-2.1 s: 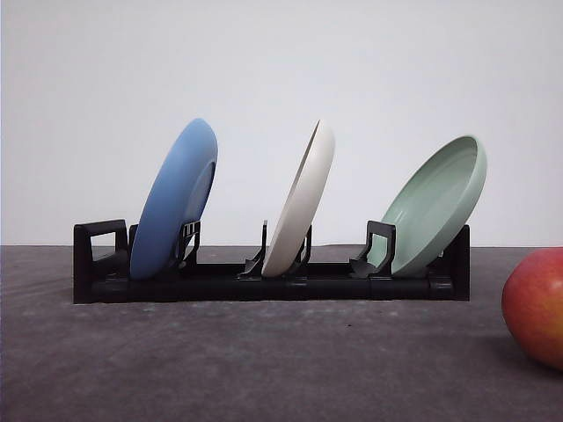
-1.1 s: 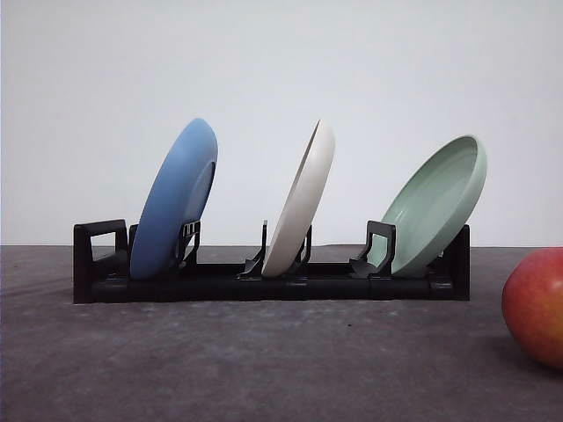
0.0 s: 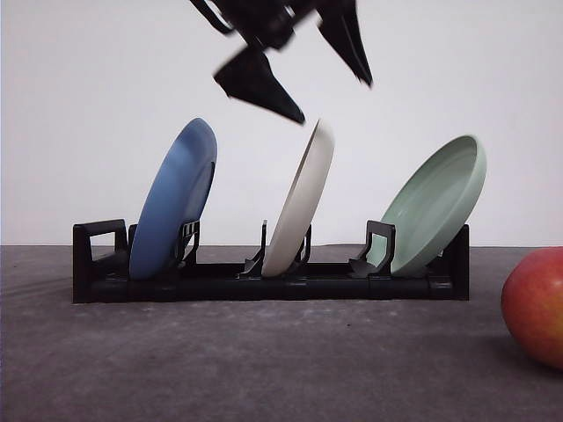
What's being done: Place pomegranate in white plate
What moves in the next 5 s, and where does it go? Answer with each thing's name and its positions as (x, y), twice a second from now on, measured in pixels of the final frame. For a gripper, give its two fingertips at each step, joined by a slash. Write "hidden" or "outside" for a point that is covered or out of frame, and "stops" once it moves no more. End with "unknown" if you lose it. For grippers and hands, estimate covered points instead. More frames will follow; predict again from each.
white plate: (299, 199) (299, 199) (301, 199) (290, 127) (279, 55) (192, 92) (169, 223) (185, 330) (186, 352) stops
left gripper: (304, 123)/(370, 86) (308, 162)/(368, 142) (328, 151)/(341, 154) outside outside (212, 75)/(218, 85) (232, 215)/(239, 228) (238, 338)/(259, 371) (204, 293)/(285, 392) outside outside
right gripper: outside outside outside outside outside outside outside outside outside (531, 29)/(561, 44) (517, 123)/(561, 132)

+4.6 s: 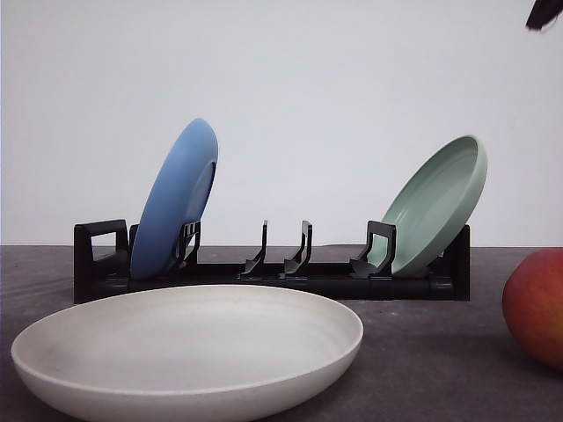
red-orange pomegranate: (561, 309) (560, 306) (554, 287) (547, 268) (521, 256) (366, 273) (210, 290) (205, 302) (196, 298) stops
right gripper: (531, 29)/(561, 44) (515, 134)/(561, 141) (505, 189)/(561, 189) (494, 244)/(561, 236) (464, 291)/(544, 277) (301, 313)/(400, 294) (139, 334)/(257, 311) (135, 350)/(255, 327) (147, 309)/(269, 305) (229, 67)/(332, 119) outside

